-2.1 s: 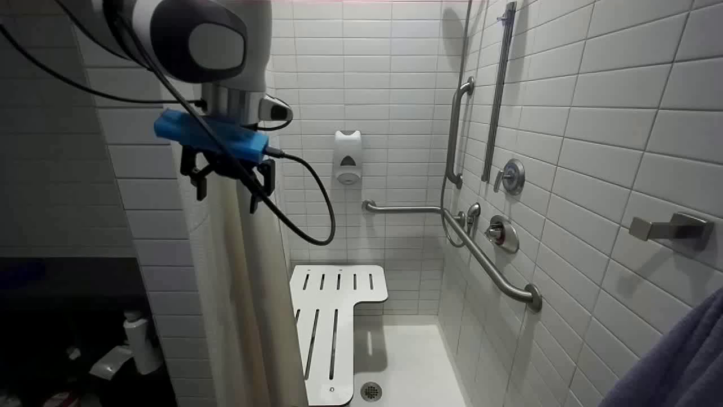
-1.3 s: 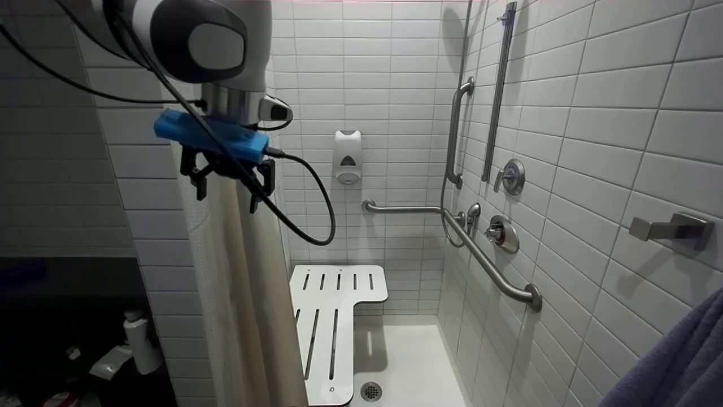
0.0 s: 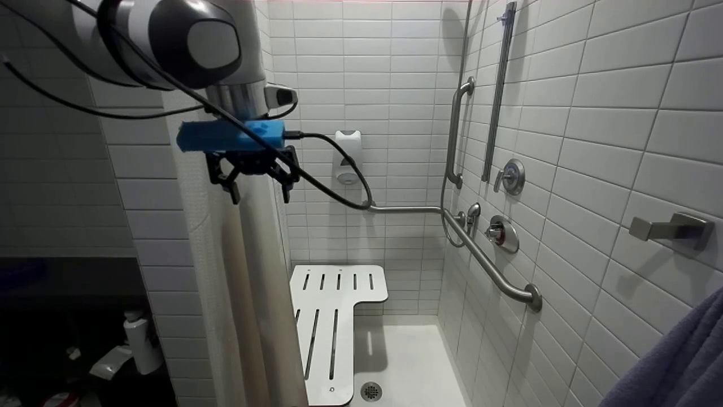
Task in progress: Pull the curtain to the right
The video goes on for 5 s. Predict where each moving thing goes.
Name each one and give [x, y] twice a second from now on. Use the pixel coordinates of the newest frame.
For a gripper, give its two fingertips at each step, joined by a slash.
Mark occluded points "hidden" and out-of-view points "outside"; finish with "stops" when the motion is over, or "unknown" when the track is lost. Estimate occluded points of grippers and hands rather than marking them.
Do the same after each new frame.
gripper: [284, 202]/[238, 204] [297, 195]/[253, 202] [310, 183]/[269, 197] [302, 177]/[267, 199] [290, 175]/[260, 202] [295, 173]/[269, 204] [285, 171]/[265, 205] stops

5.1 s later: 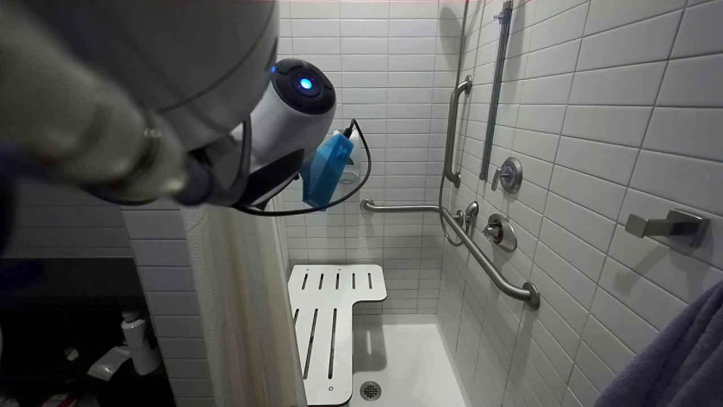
gripper: [283, 167]/[265, 201] [279, 165]/[261, 199] [281, 166]/[263, 200] [278, 156]/[261, 191] [284, 150]/[268, 184] [277, 134]/[263, 168] [255, 136]/[245, 169] [259, 144]/[251, 177] [263, 149]/[258, 181] [260, 155]/[258, 187] [264, 172]/[266, 203]

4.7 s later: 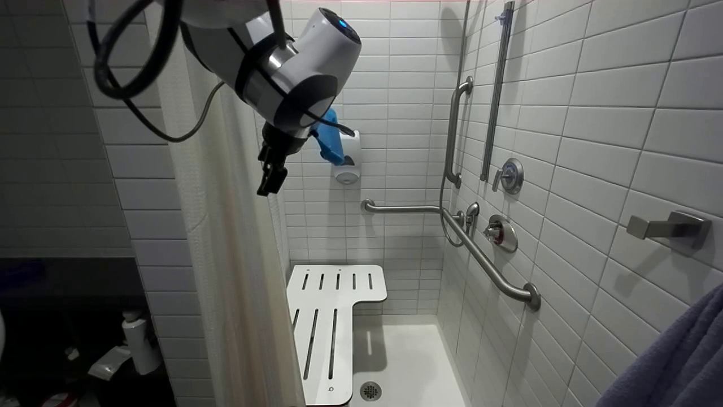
gripper: [262, 163]/[262, 194] [263, 176]/[267, 206] [270, 173]/[275, 202] [264, 162]/[263, 192] [250, 137]/[237, 166] [253, 120]/[233, 148] stops

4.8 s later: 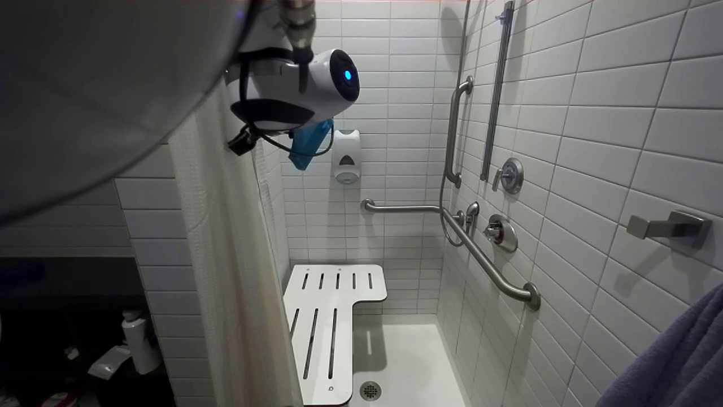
beige shower curtain: [227, 207] [227, 207] [227, 207] [226, 207] [224, 207] [220, 208] [214, 209] [208, 209] [206, 209] [213, 208] [221, 207]
gripper: [254, 120]/[233, 147] [254, 120]/[233, 147] [255, 122]/[234, 149] [251, 133]/[240, 148] [244, 140]/[244, 141] [231, 142]/[231, 142] [217, 143]/[216, 144] [204, 146]/[204, 146] [201, 147]/[200, 147] [223, 150]/[223, 151] [237, 151]/[237, 152]

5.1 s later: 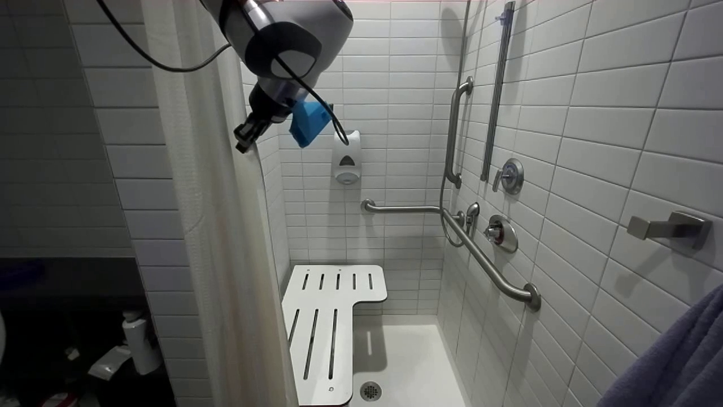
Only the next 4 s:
gripper: [240, 151]/[240, 151] [258, 149]/[258, 150] [262, 147]/[262, 147] [272, 141]/[272, 141] [288, 148]/[275, 154] stops

